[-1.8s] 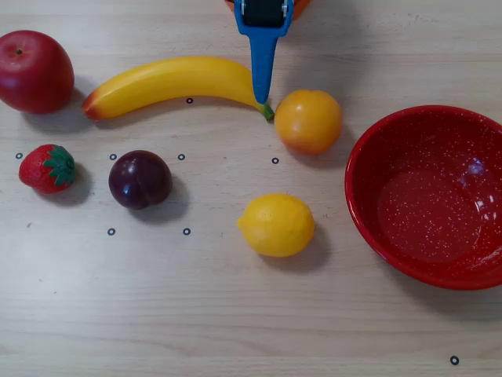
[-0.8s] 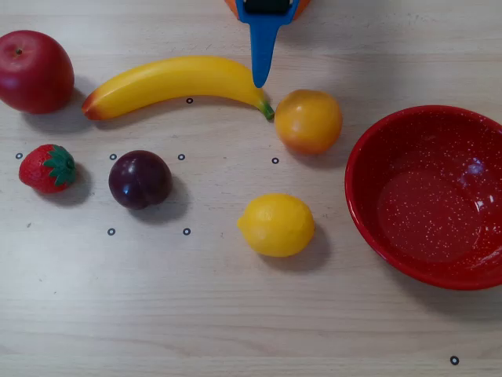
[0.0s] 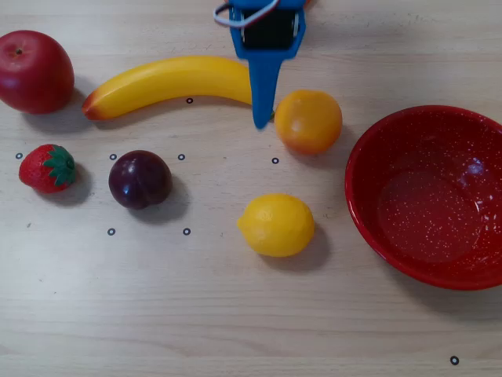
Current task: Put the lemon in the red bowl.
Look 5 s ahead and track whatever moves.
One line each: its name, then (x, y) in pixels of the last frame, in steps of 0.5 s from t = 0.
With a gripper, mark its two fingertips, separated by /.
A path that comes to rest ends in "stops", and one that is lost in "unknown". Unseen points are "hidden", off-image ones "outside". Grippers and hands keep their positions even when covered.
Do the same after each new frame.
yellow lemon: (277, 225) (277, 225) (277, 225) (277, 225) (276, 228) (277, 236) (278, 240) (278, 238) stops
blue robot gripper: (260, 127)/(261, 119) (275, 186)/(271, 147) (289, 245)/(280, 175) (298, 288)/(285, 197) (299, 310)/(285, 212) (302, 316)/(286, 219) (298, 317)/(287, 221) (290, 310)/(287, 216) (279, 303)/(283, 211) (268, 299)/(278, 208) (269, 296)/(278, 207)

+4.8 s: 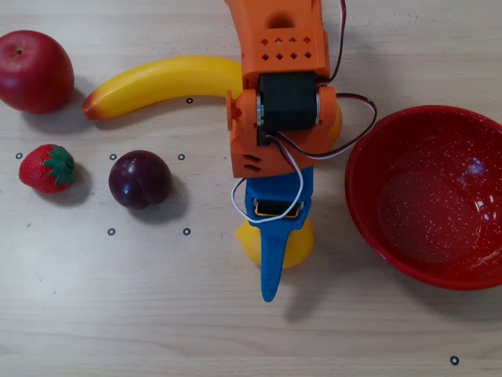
yellow lemon: (276, 236) (277, 233) (278, 229) (278, 230) (277, 230) (274, 202) (272, 125) (356, 76) (444, 63) (455, 156) (443, 204)
blue robot gripper: (268, 300)/(278, 207) (270, 289)/(278, 207) (271, 287)/(279, 206) (272, 281)/(279, 206) (274, 275)/(279, 206) (270, 246)/(276, 180) (259, 173)/(270, 112) (358, 119)/(344, 66) (465, 99)/(422, 55) (483, 189)/(428, 149) (464, 203)/(417, 168)

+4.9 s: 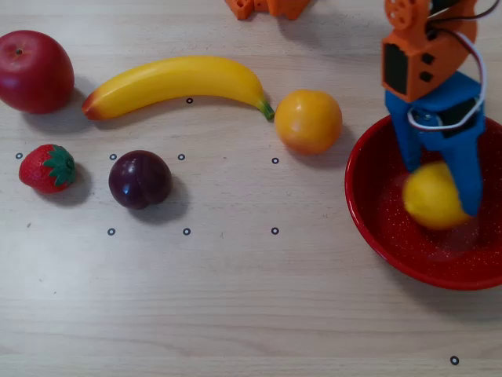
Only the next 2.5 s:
yellow lemon: (438, 196) (457, 231) stops
blue robot gripper: (471, 214)/(413, 170) (422, 158)/(410, 150) (330, 98)/(326, 95) (306, 100)/(304, 96) (282, 102)/(281, 97) (263, 103)/(263, 98)

